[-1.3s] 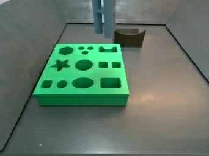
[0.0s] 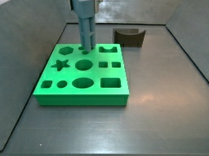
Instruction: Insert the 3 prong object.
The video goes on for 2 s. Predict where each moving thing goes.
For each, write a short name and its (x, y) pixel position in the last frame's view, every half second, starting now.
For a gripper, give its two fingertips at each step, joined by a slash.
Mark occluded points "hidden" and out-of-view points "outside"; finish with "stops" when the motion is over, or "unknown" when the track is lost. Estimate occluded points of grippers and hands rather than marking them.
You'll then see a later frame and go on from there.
blue three-prong peg: (86, 22) (84, 24) (83, 24) (84, 25) (85, 34)
robot gripper: (72, 10)/(96, 13) (70, 12)/(95, 15) (69, 13)/(94, 16) (70, 14)/(95, 17) (72, 24)/(96, 28)

